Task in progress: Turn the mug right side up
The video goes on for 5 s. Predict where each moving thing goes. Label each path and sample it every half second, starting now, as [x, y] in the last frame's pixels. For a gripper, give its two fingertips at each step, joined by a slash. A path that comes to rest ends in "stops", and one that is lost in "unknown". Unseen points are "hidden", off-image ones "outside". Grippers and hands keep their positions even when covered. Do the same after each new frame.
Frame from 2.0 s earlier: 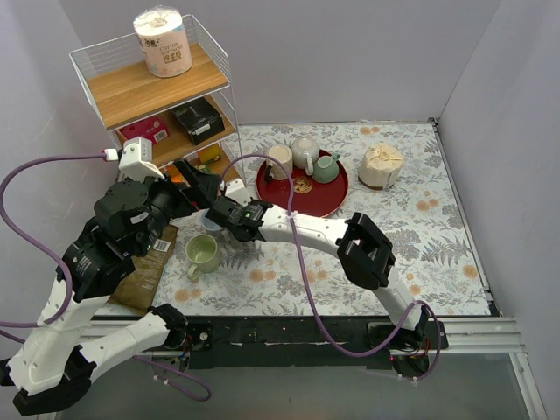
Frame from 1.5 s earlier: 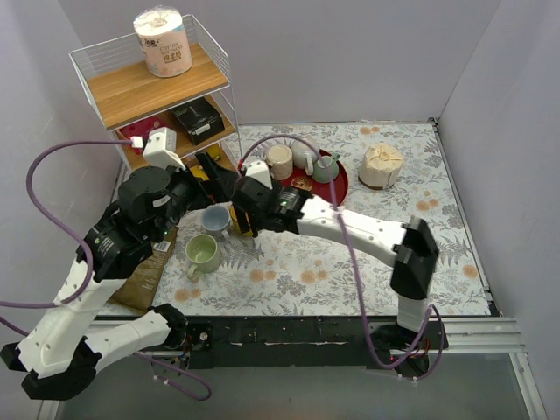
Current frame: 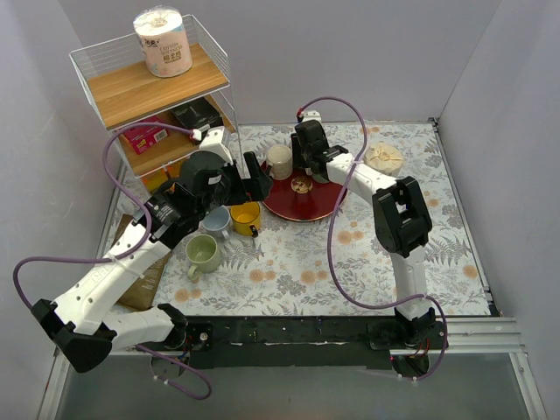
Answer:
white speckled mug: [304, 152] [304, 152] [304, 151] [303, 146] [305, 123] [318, 122] [323, 131] [323, 127] [322, 125] [321, 123] [312, 144]
robot's left gripper: [239, 185]/[271, 182] [239, 186]/[272, 183] [239, 186]/[272, 183] [239, 187]/[271, 184] [243, 190]/[274, 188] [275, 179]/[297, 185] [304, 161]/[313, 170] [316, 160]/[322, 159] [323, 161]/[325, 159] [326, 162]/[327, 161] [329, 162]/[330, 161]
robot's right gripper: [299, 159]/[312, 157] [303, 165]/[311, 164] [307, 165]/[310, 164] [307, 158]/[310, 158] [309, 137]/[312, 137] [322, 143]/[325, 143] [330, 156]/[332, 156] [329, 150]/[330, 150] stops

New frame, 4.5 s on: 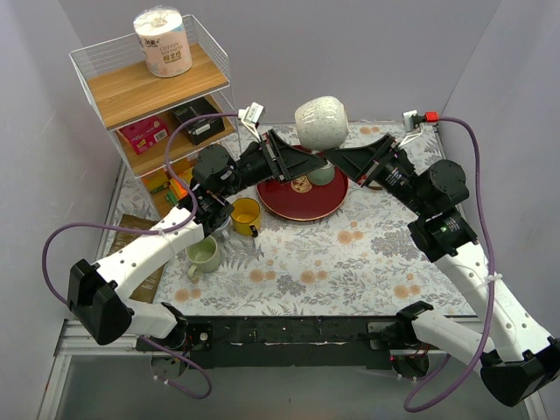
white speckled mug: [321, 123] [312, 145] [303, 168] [285, 196] [262, 238] [255, 257] [257, 257] stops
robot's left gripper: [326, 162]/[327, 161] [329, 162]/[330, 161] [316, 176]/[319, 175] [277, 210]/[281, 210] [251, 261]/[256, 261] [245, 275]/[250, 275] [254, 278]/[259, 278] [239, 284]/[261, 282] [234, 251]/[264, 244] [222, 220]/[255, 213] [216, 218]/[250, 212]
robot's right gripper: [324, 151]/[325, 151] [325, 151]/[326, 151] [322, 169]/[329, 172] [332, 195]/[346, 201] [330, 197]/[344, 204] [328, 198]/[342, 205] [329, 200]/[343, 207] [325, 203]/[344, 210] [321, 191]/[343, 196] [270, 170]/[293, 170] [261, 167]/[281, 171]

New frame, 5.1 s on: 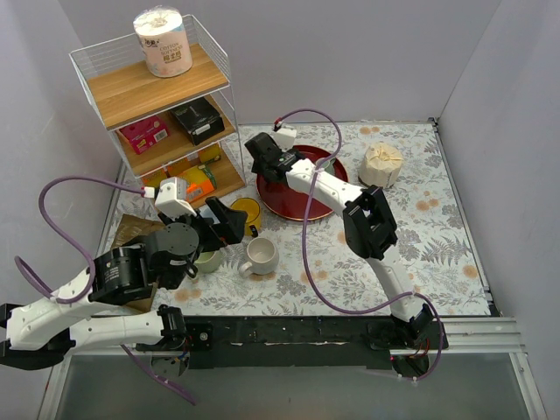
cream mug with black handle: hidden hidden hidden hidden hidden [304, 139] [351, 119] [363, 123] [352, 135] [347, 147] [348, 151]
robot's left gripper: [213, 218]/[246, 212] [203, 222]/[234, 213] [198, 223]/[227, 213] [201, 223]/[230, 213] [204, 222]/[233, 212] [249, 216]/[282, 213] [304, 190]/[332, 193] [334, 171]/[350, 181] [340, 162]/[353, 169] [331, 164]/[346, 170] [340, 169]/[344, 170]
robot's right gripper: [263, 167]/[282, 173] [268, 172]/[282, 178] [274, 171]/[283, 174] [279, 169]/[283, 170] [282, 168]/[282, 168] [302, 141]/[302, 141] [347, 134]/[347, 134] [350, 131]/[350, 131] [341, 143]/[341, 143] [335, 152]/[335, 152] [337, 153]/[337, 153]

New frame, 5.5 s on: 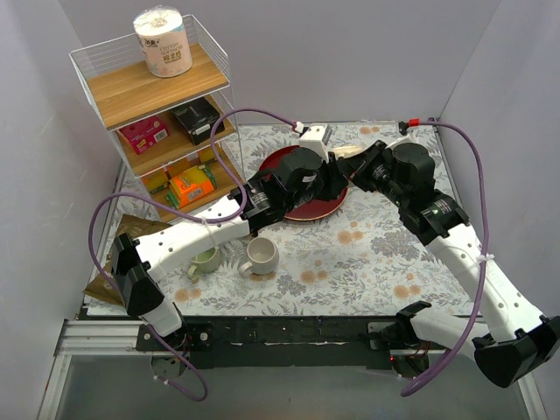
cream mug with black handle: [347, 161] [337, 172] [326, 180] [328, 169] [326, 171] [325, 172] [331, 195] [319, 228] [297, 250] stops
robot's left gripper: [340, 179]/[344, 180] [317, 194]/[320, 193] [324, 183]/[328, 182] [328, 166]/[331, 164] [328, 168]/[331, 167] [319, 175]/[324, 173] [286, 192]/[310, 186] [257, 188]/[288, 180] [251, 191]/[282, 182] [240, 179]/[272, 169] [236, 178]/[269, 167]
robot's right gripper: [337, 163]/[337, 163] [339, 185]/[348, 193] [335, 197]/[345, 210] [346, 173]/[346, 186] [341, 169]/[339, 175] [335, 168]/[335, 168] [332, 187]/[332, 187] [307, 252]/[307, 252] [293, 260]/[293, 260] [292, 261]/[292, 261] [277, 261]/[285, 251]

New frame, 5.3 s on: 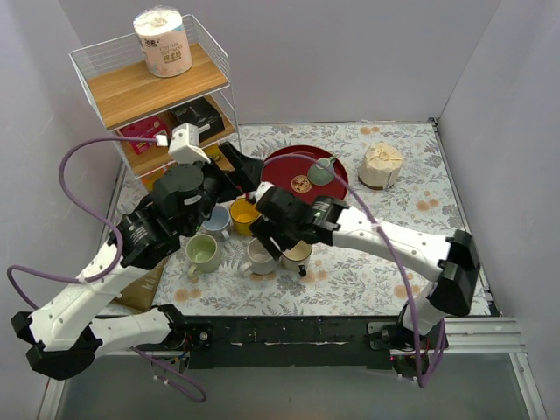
teal green mug: [321, 171] [321, 171] [321, 172] [322, 173] [322, 175] [321, 177] [320, 182] [315, 183] [318, 199] [320, 216] [320, 221]
robot's left gripper: [229, 172]/[261, 161] [231, 163]/[263, 154] [233, 170]/[264, 160] [232, 169]/[266, 160] [229, 166]/[263, 157] [229, 166]/[263, 157] [248, 168]/[282, 160] [266, 166]/[299, 162] [288, 173]/[311, 182] [303, 188]/[309, 205] [315, 195]/[316, 202]
robot's right gripper: [271, 248]/[289, 231] [311, 167]/[334, 168] [324, 156]/[342, 163] [326, 157]/[335, 164] [330, 161]/[333, 164] [328, 162]/[328, 162] [323, 161]/[323, 161] [319, 163]/[319, 163] [321, 172]/[321, 172] [322, 194]/[322, 194] [322, 197]/[322, 197]

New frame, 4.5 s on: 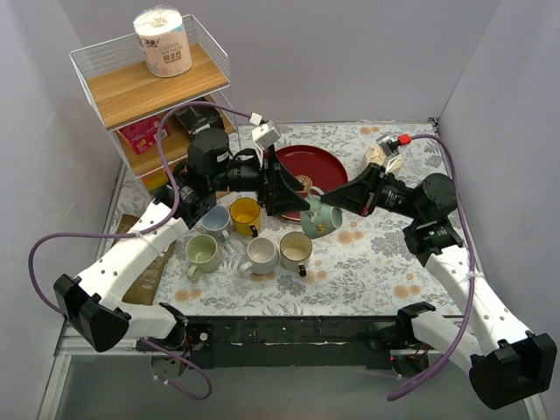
teal green mug: [320, 217] [320, 221] [320, 222] [323, 224] [334, 233] [324, 260] [322, 262] [323, 258] [324, 254] [323, 251] [321, 251]
robot's left gripper: [304, 188]/[310, 205] [315, 195]/[316, 201] [317, 198]/[317, 199] [318, 200]/[320, 201] [342, 209]/[344, 211] [326, 241]/[328, 242] [326, 244]/[328, 245] [327, 240]/[334, 243] [332, 237]/[334, 238] [329, 232]/[330, 233] [325, 232]/[326, 232]
robot's right gripper: [322, 194]/[322, 194] [322, 197]/[322, 197] [322, 199]/[322, 199] [319, 192]/[324, 192] [367, 205]/[385, 217] [383, 223]/[403, 237] [384, 229]/[403, 244] [380, 233]/[399, 248] [376, 237]/[394, 252] [354, 248]/[369, 257] [336, 248]/[351, 254]

